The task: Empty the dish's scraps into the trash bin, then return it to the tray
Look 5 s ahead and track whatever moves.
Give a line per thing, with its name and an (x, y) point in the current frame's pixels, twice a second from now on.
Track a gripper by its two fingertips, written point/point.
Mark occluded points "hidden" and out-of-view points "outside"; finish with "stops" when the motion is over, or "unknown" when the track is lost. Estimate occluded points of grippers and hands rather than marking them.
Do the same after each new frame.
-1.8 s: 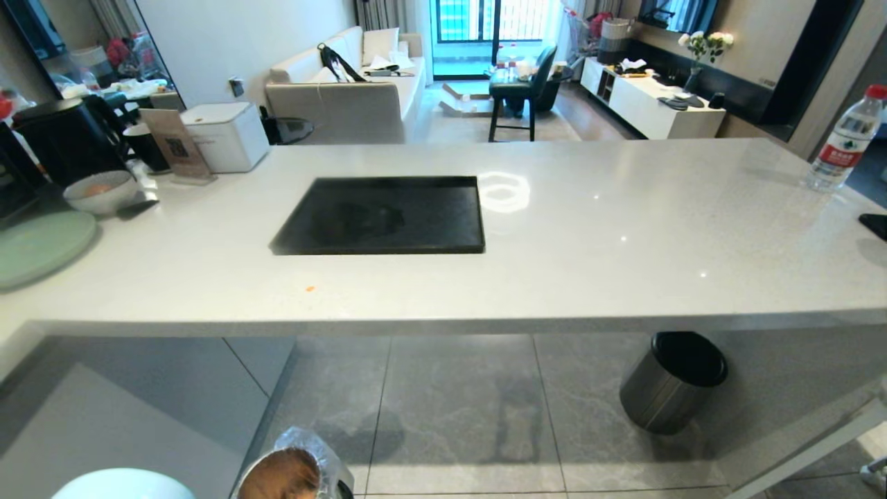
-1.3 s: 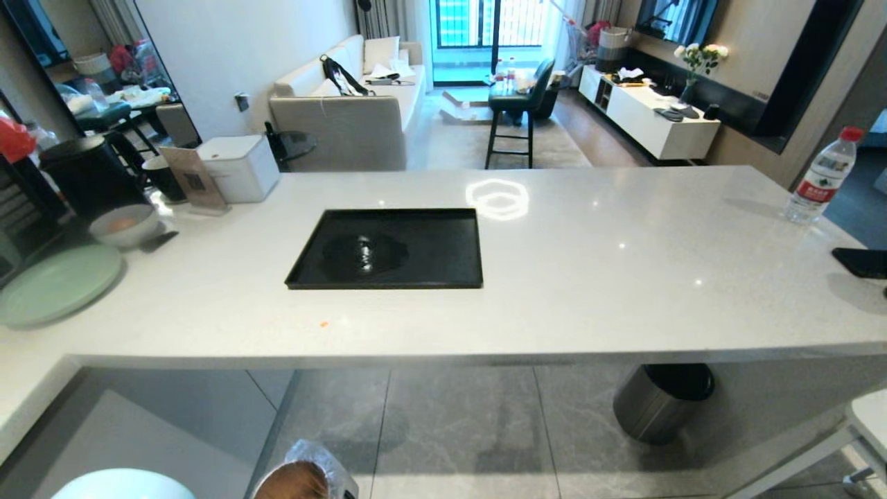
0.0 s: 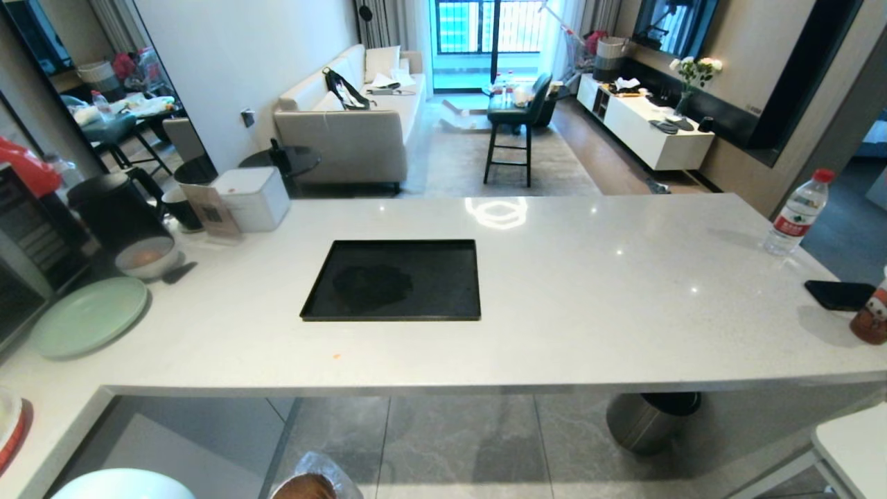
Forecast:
light blue bowl: (122, 489) (122, 489) (122, 489) (122, 489) (122, 489) (122, 489) (122, 489) (124, 489) (129, 478) (212, 388) (320, 306)
robot's left gripper: outside outside outside outside outside outside outside outside outside (173, 343)/(176, 343) (302, 291)/(304, 291)

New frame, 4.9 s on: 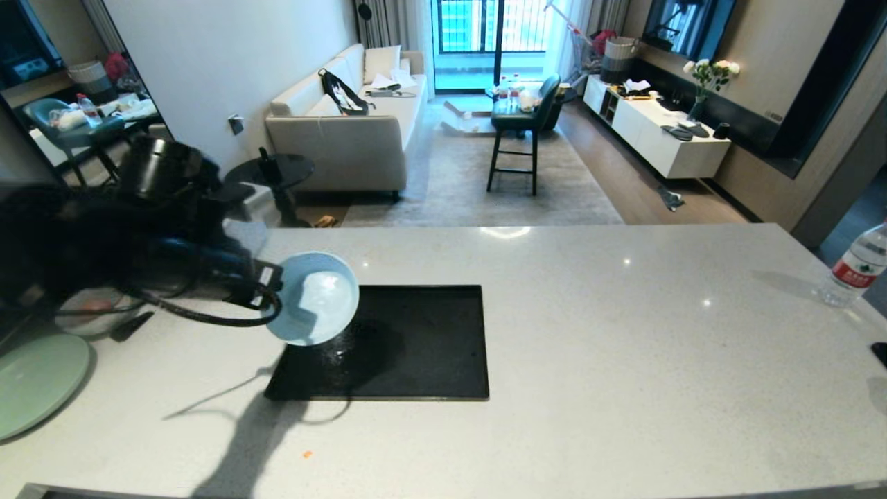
light blue bowl: (309, 298) (348, 328) (358, 334) (359, 322) (348, 326) (351, 329) (350, 331) stops
robot's left gripper: (279, 288)/(281, 288) (327, 312)/(328, 313) (337, 318)/(339, 319) (339, 310)/(340, 311) (319, 327)/(321, 327) (327, 332)/(328, 332) (318, 337)/(320, 337) (299, 342)/(328, 336) (274, 315)/(323, 305) (223, 324)/(265, 316) (167, 381)/(169, 380)

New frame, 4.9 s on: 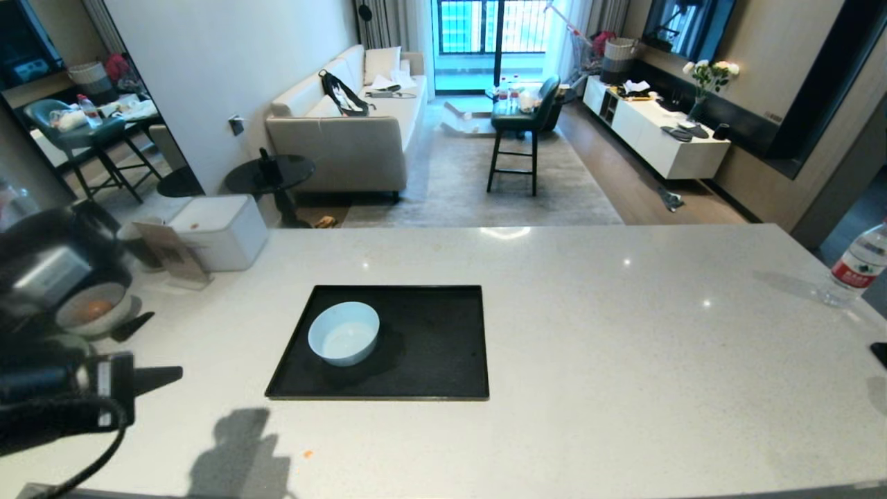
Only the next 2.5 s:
robot's left gripper: (181, 375)/(183, 375) (55, 476)/(57, 476) outside outside stops

